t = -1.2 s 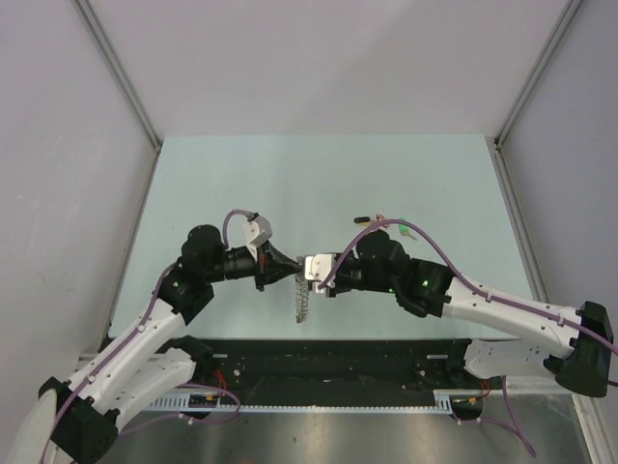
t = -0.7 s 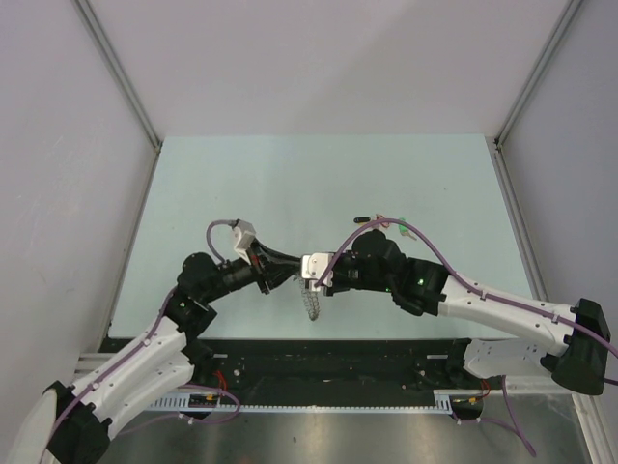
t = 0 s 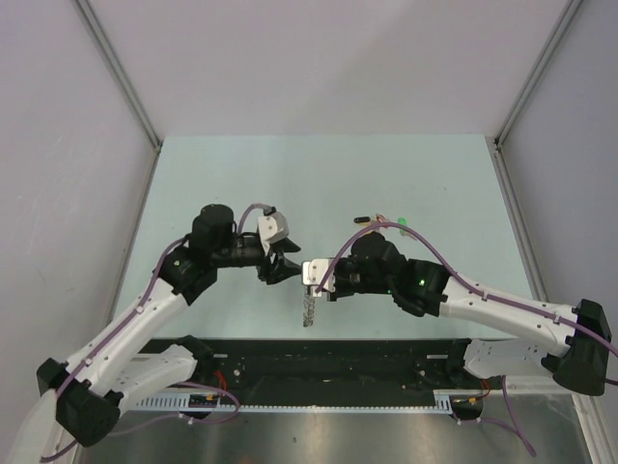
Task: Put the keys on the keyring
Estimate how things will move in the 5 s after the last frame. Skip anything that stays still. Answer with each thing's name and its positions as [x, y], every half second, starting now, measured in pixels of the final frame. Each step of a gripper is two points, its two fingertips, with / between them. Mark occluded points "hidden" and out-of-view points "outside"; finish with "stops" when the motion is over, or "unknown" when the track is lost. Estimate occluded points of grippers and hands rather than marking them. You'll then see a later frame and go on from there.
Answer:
large metal keyring disc: [309, 295] [311, 298] [316, 298] [306, 290] [309, 286] [307, 297] [300, 273] [289, 244] [272, 232] [273, 243] [276, 242]
key with blue tag: hidden hidden hidden hidden hidden hidden hidden [311, 266] [284, 245] [288, 273] [289, 276]
robot's left gripper: [300, 250]/[305, 269] [306, 270]/[308, 281] [311, 279]/[311, 279] [303, 269]/[303, 269] [304, 261]/[304, 261] [291, 238]/[301, 253] [237, 218]/[269, 233] [202, 232]/[238, 236] [180, 235]/[217, 234] [169, 237]/[206, 232] [169, 240]/[206, 235]
robot's right gripper: [313, 275]/[313, 275] [314, 276]/[314, 276] [313, 276]/[313, 276] [312, 270]/[312, 270] [310, 269]/[310, 269] [311, 274]/[311, 274] [313, 262]/[313, 262] [282, 201]/[282, 201] [278, 223]/[278, 223] [283, 263]/[288, 252] [307, 205]/[332, 189]

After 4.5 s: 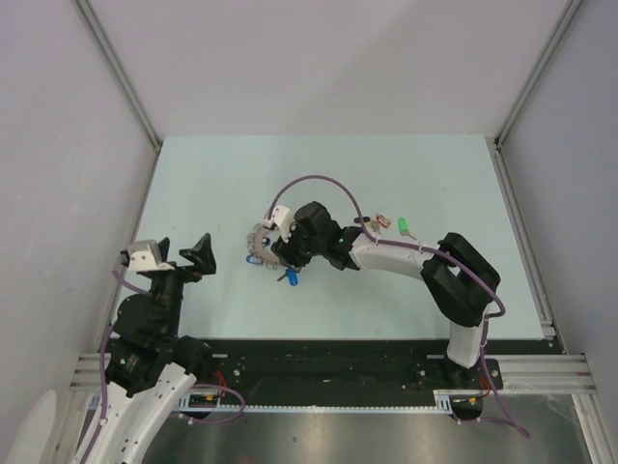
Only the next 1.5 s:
robot's left gripper: [169, 237]/[206, 232] [168, 239]/[206, 234] [161, 241]/[197, 235] [153, 244]/[190, 236]
robot's right gripper: [281, 261]/[290, 246] [321, 194]/[348, 180] [432, 174]/[469, 180] [484, 210]/[527, 220]

